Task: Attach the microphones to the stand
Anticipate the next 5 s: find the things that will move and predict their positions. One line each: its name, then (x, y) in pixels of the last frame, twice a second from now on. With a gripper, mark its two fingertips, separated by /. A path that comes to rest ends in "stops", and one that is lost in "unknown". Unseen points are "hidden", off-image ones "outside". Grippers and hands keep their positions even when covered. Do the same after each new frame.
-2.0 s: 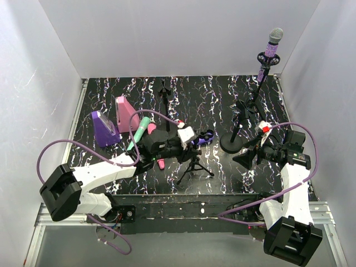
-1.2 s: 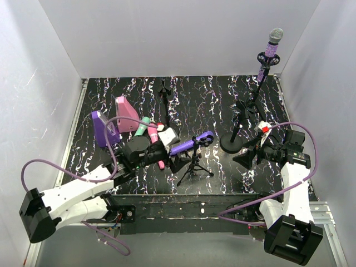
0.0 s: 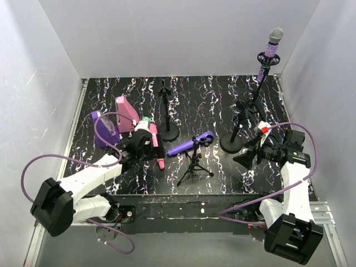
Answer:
pink microphone: (156, 146) (156, 146) (156, 146) (153, 144) (149, 125) (184, 110) (241, 110) (245, 104) (245, 105) (243, 106) (243, 101)
robot's left gripper: (145, 153)/(164, 151) (147, 150)/(163, 147) (151, 150)/(160, 149) (151, 148)/(157, 147) (141, 136)/(148, 136) (178, 104)/(182, 109) (237, 119)/(240, 126) (240, 109)/(243, 116) (242, 112)/(245, 119) (239, 113)/(243, 119) (211, 103)/(227, 123)
robot's right gripper: (233, 157)/(242, 145) (233, 157)/(242, 145) (233, 158)/(242, 146) (233, 158)/(242, 146) (234, 159)/(243, 145) (239, 152)/(248, 131) (237, 144)/(243, 124) (242, 119)/(247, 107) (234, 106)/(237, 99) (228, 105)/(231, 98) (229, 99)/(231, 93)

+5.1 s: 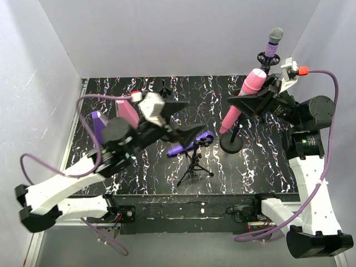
pink microphone: (244, 99) (231, 102) (224, 106) (222, 112) (222, 116) stops
robot's left gripper: (189, 103)/(206, 124) (172, 144)/(186, 162) (179, 146)/(193, 162) (190, 147)/(199, 158) (196, 151)/(198, 154) (195, 150)/(199, 154) (182, 145)/(195, 159) (181, 140)/(195, 157) (189, 145)/(200, 164) (195, 144)/(203, 155) (197, 145)/(201, 149)
robot's right gripper: (228, 98)/(231, 91) (216, 97)/(219, 92) (211, 105)/(214, 100) (211, 113)/(213, 107) (209, 122)/(211, 114) (207, 124)/(209, 117) (209, 139)/(210, 125) (217, 148)/(219, 132) (219, 151)/(221, 135) (222, 159)/(223, 144) (222, 166)/(224, 152)

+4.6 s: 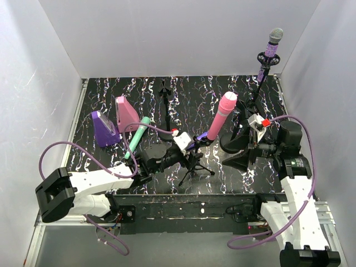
pink microphone: (222, 115) (221, 115) (219, 113) (205, 78) (213, 16) (201, 5) (185, 3) (174, 14) (174, 35) (177, 40) (179, 42)
small black tripod stand: (197, 160) (196, 160) (193, 161) (185, 143) (198, 94) (192, 76) (182, 65) (172, 74) (166, 91) stops
robot's left gripper: (195, 143)/(203, 153) (198, 146)/(201, 149) (197, 149)/(198, 151) (186, 128)/(188, 129) (198, 70)/(200, 71) (189, 42)/(190, 43) (179, 49)/(180, 49) (167, 60)/(169, 61) (166, 77)/(168, 78) (168, 80)/(169, 81) (168, 81)/(169, 82)
robot's right gripper: (222, 161)/(223, 146) (222, 167)/(224, 153) (223, 167)/(226, 153) (224, 165)/(229, 150) (225, 164)/(230, 149) (225, 163)/(231, 148) (226, 163)/(231, 148) (227, 162)/(232, 148) stops

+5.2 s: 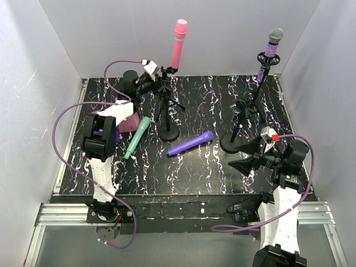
robot's left gripper: (168, 81)/(169, 82) (168, 80)/(169, 81) (163, 78)/(169, 83) (154, 80)/(166, 88) (140, 61)/(156, 71) (120, 75)/(139, 76) (135, 119)/(149, 119) (155, 125)/(168, 130) (155, 120)/(170, 126) (160, 112)/(173, 117) (169, 105)/(171, 106)

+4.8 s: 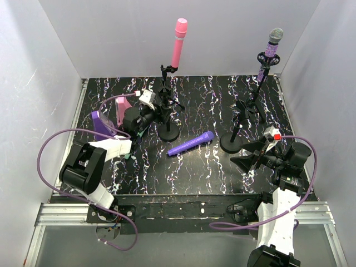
black round-base stand: (167, 117) (167, 119) (160, 119) (176, 150) (178, 157) (174, 160) stops
robot's left gripper: (165, 105)/(172, 108) (169, 106)/(171, 107) (167, 108)/(168, 110) (184, 142)/(184, 144) (188, 148)/(188, 150) (181, 142)/(183, 156) (165, 141)/(171, 163) (145, 131)/(162, 142) (130, 122)/(150, 119) (130, 139)/(145, 139) (131, 142)/(143, 143)

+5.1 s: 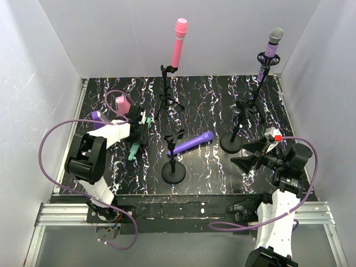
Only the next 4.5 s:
mint green microphone: (140, 138) (140, 135) (138, 86) (172, 60) (208, 70) (238, 79) (239, 85) (234, 101) (231, 109) (231, 112)
robot's left gripper: (133, 142)/(142, 143) (137, 140)/(143, 140) (139, 94)/(145, 95) (202, 77)/(206, 81) (231, 86)/(236, 90) (242, 90)/(247, 94) (239, 94)/(247, 100) (178, 107)/(193, 127) (163, 157)/(171, 181) (167, 148)/(179, 162)
robot's right gripper: (231, 157)/(240, 145) (231, 158)/(240, 145) (234, 155)/(243, 136) (236, 146)/(239, 125) (235, 120)/(236, 104) (227, 117)/(228, 104) (226, 116)/(226, 110) (225, 130)/(224, 122) (224, 137)/(223, 130) (224, 139)/(223, 131)

